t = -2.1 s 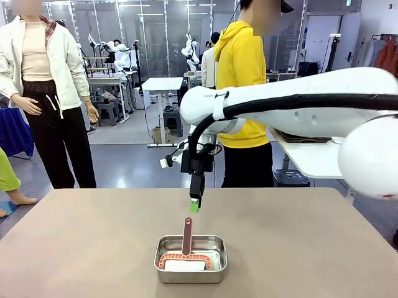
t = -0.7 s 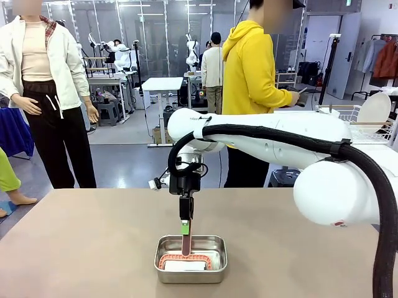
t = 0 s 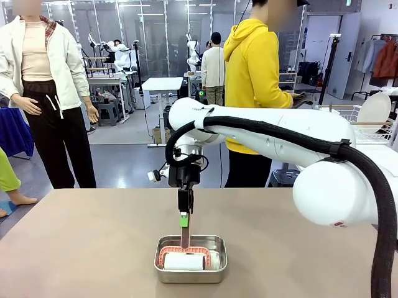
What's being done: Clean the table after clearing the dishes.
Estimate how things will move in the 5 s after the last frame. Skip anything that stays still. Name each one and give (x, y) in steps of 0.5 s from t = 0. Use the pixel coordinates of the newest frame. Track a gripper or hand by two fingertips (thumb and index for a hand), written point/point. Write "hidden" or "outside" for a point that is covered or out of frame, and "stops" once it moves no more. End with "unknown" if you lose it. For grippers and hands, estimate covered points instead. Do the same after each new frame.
pink lint roller: (185, 248) (200, 208) (239, 199) (254, 209) (255, 210) (246, 214) (240, 219) (242, 226) (272, 226) (314, 227) (346, 228)
hand on the left: (303, 94)/(304, 97) outside (333, 97)/(336, 99) outside outside outside outside (294, 100)/(294, 105) (322, 89)/(322, 94) (314, 114)/(316, 116) (309, 129)/(312, 132)
robot's right gripper: (186, 226)/(184, 226) (201, 183)/(197, 183) (252, 173)/(244, 172) (268, 192)/(259, 191) (264, 193)/(256, 192) (258, 195)/(251, 194) (253, 204)/(246, 201) (259, 215)/(253, 212) (289, 214)/(283, 211) (327, 214)/(320, 211) (367, 214)/(359, 212)

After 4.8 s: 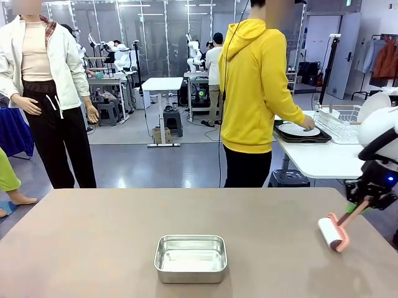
pink lint roller: (340, 228) (356, 228) (372, 217) (373, 218) (373, 218) (352, 197) (331, 176) (232, 194) (190, 229) (190, 228) (189, 233)
white plate: (299, 129) (298, 129) (298, 119) (301, 114) (298, 114) hidden hidden (365, 112) stops
dark dish cloth: hidden hidden (294, 108) (297, 109) (308, 106) hidden hidden hidden hidden hidden hidden
hand on the left: (309, 129)/(312, 129) (308, 130)/(311, 136) (298, 115)/(297, 120) (298, 109)/(297, 115) (301, 106)/(303, 107) outside outside outside (323, 127)/(321, 135) (244, 158)/(252, 164) (258, 153)/(264, 156)
robot's right gripper: (355, 214)/(347, 211) (370, 211)/(362, 209) (386, 197)/(377, 196) (388, 197)/(378, 197) (388, 197)/(378, 196) (388, 197)/(378, 196) (339, 154)/(332, 157) (224, 173)/(222, 178) (187, 205)/(187, 211) (188, 205)/(188, 211) (186, 212)/(186, 218)

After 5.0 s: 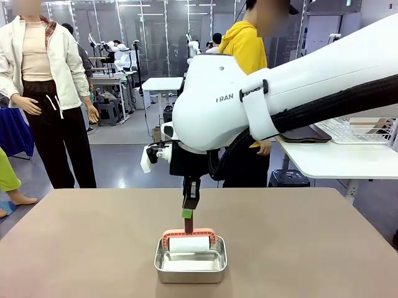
pink lint roller: (189, 233) (191, 240) (195, 242) (196, 246) (196, 251) stops
hand on the left: (258, 153)/(264, 156) (259, 151)/(265, 154) (244, 154)/(249, 156) (186, 162)/(187, 167) (149, 168)/(147, 173) (154, 172)/(154, 177) (164, 182)/(161, 187) (159, 185)/(156, 191) (151, 185)/(148, 192) stops
hand on the right: outside outside outside outside outside outside (233, 183)/(234, 188) (228, 185)/(232, 191) (220, 186)/(224, 192) stops
robot's right gripper: (186, 212)/(186, 218) (188, 218)/(189, 223) (196, 206)/(198, 222) (196, 203)/(198, 220) (197, 199)/(199, 218) (197, 199)/(199, 219) (197, 199)/(199, 219) (238, 199)/(234, 202) (333, 223)/(332, 205) outside outside

